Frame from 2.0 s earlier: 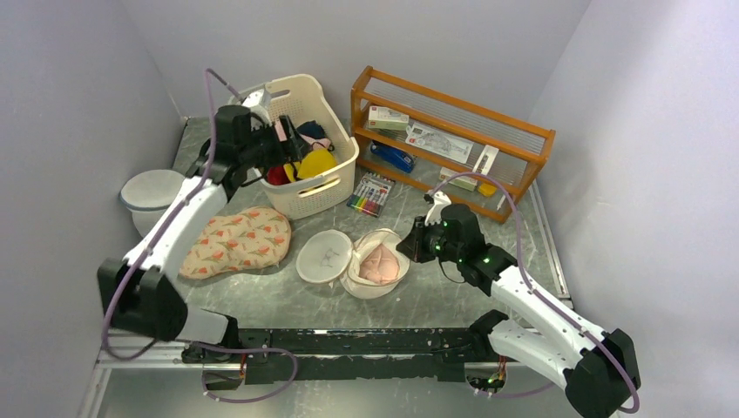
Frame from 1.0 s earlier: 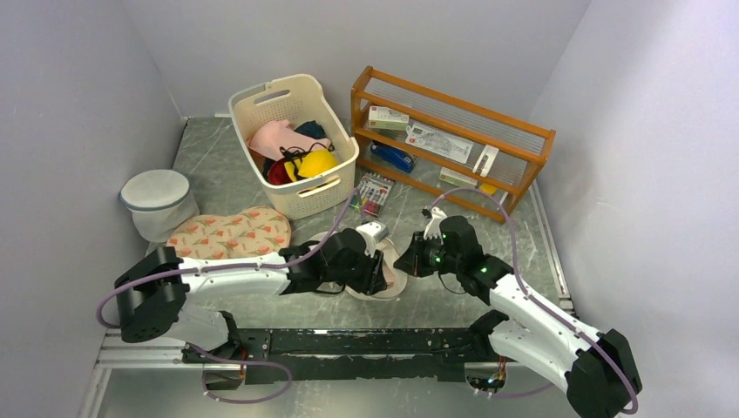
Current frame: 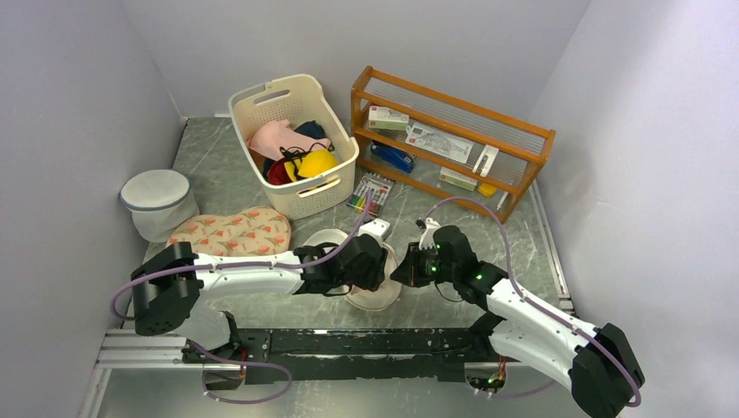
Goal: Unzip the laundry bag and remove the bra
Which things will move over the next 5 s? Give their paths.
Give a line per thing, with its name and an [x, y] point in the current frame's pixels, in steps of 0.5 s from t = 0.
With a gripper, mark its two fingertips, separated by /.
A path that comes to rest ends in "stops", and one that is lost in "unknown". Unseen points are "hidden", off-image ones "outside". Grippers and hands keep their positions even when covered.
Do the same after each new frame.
pink bra: [374, 278] [374, 278] [375, 277] [376, 271] [382, 258] [382, 258] [349, 210] [321, 150] [281, 124] [281, 132] [294, 141]
robot's left gripper: [373, 272]/[384, 278] [369, 280]/[378, 286] [372, 268]/[372, 268] [374, 244]/[374, 244] [391, 222]/[391, 222] [380, 202]/[380, 202] [345, 147]/[345, 147] [308, 63]/[308, 63] [263, 33]/[263, 33] [287, 122]/[287, 122] [271, 144]/[288, 138]
robot's right gripper: [391, 276]/[392, 276] [391, 276]/[392, 276] [392, 274]/[393, 274] [394, 271]/[395, 271] [396, 267]/[397, 267] [396, 267]/[398, 267] [397, 268]/[398, 268] [397, 265]/[399, 264] stops

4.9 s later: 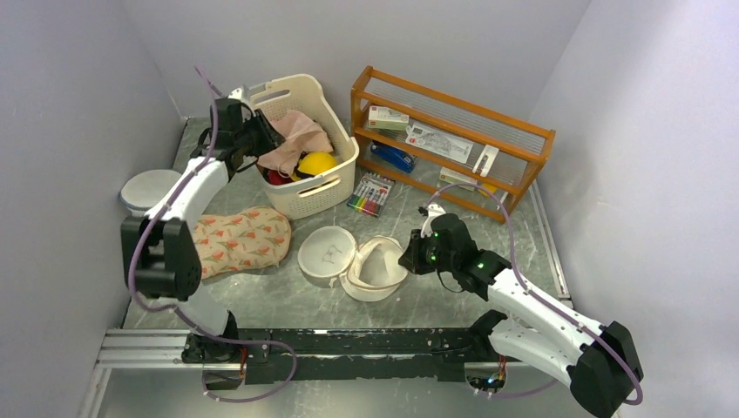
round cream mesh laundry bag: [354, 263] [354, 263] [354, 264] [350, 268] [352, 266] [355, 265] [357, 264] [358, 263] [366, 253] [374, 235] [373, 242]
robot's left gripper: [278, 143]/[286, 140] [299, 179]/[320, 179] [367, 269]/[375, 273] [364, 303]/[369, 305] [350, 285]/[372, 294] [305, 275]/[335, 269] [298, 275]/[322, 259] [315, 268]/[318, 265] [340, 237]/[340, 237] [350, 215]/[350, 215] [360, 221]/[360, 221]
robot's right gripper: [399, 260]/[401, 260] [397, 259]/[399, 259] [391, 261]/[393, 260] [388, 282]/[390, 282] [394, 277]/[395, 277] [403, 266]/[405, 266] [402, 266]/[404, 266] [401, 262]/[403, 261] [402, 257]/[405, 257] [409, 230]/[412, 230] [424, 227]/[429, 228]

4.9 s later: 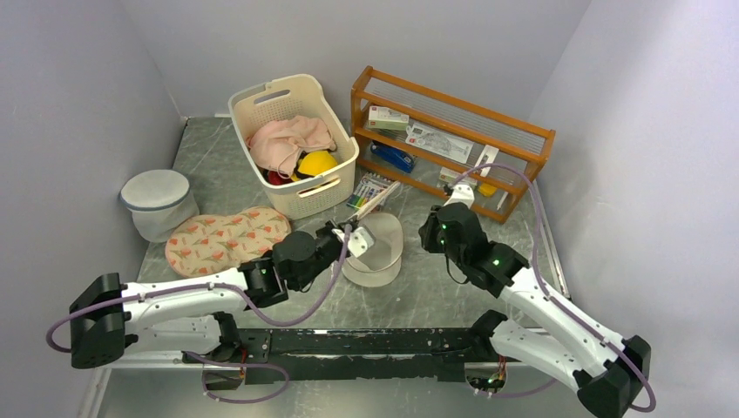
round cream mesh laundry bag: [373, 239] [371, 260] [369, 270] [368, 271] [368, 271] [368, 272] [369, 273] [389, 280] [438, 297] stops
robot's left gripper: [359, 217]/[359, 217] [363, 263]/[363, 264] [356, 292]/[356, 292] [361, 282]/[363, 319] [364, 254]/[373, 269] [372, 275]/[380, 286] [348, 242]/[370, 258] [363, 259]/[378, 265] [407, 265]/[425, 274] [292, 154]/[322, 162] [181, 105]/[229, 115]
robot's right gripper: [421, 229]/[424, 229] [434, 222]/[441, 222] [433, 222]/[441, 223] [434, 223]/[441, 224] [434, 224]/[441, 225] [434, 227]/[442, 227] [432, 228]/[439, 228] [432, 227]/[440, 228] [435, 226]/[443, 226] [435, 205]/[462, 203] [510, 152]/[560, 142]

